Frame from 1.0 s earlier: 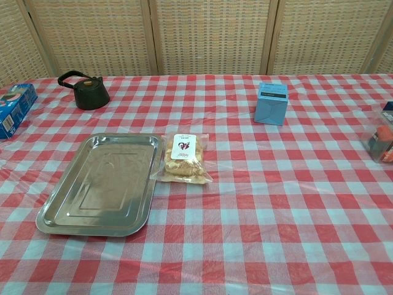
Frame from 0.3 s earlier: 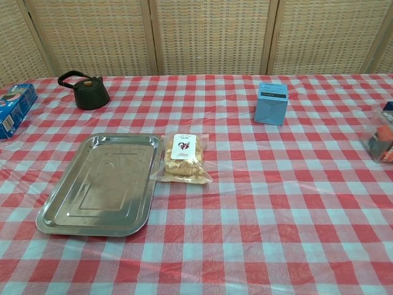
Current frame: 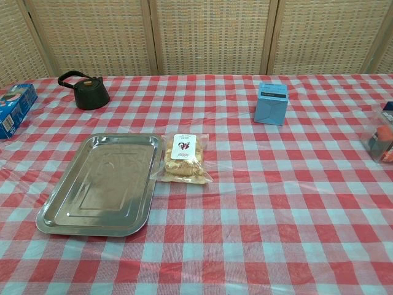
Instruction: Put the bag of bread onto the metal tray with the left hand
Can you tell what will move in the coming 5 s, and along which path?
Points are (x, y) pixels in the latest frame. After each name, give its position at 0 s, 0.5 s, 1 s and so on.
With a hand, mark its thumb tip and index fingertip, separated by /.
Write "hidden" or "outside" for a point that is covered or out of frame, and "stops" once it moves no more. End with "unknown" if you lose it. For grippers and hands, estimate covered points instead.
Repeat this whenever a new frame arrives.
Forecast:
clear bag of bread: (184, 157) (184, 157) (184, 157) (184, 157) (184, 157) (183, 159) (187, 152) (175, 125) (119, 125) (103, 152) (103, 167)
left robot hand: outside (0, 126)/(43, 47) (88, 137)/(130, 72) (160, 176)/(194, 119) (168, 178)/(196, 124) (173, 184)/(201, 133) (179, 164)/(200, 132) (169, 138)/(189, 104) (111, 137)/(133, 105) (96, 167)/(119, 131) (93, 182)/(119, 135)

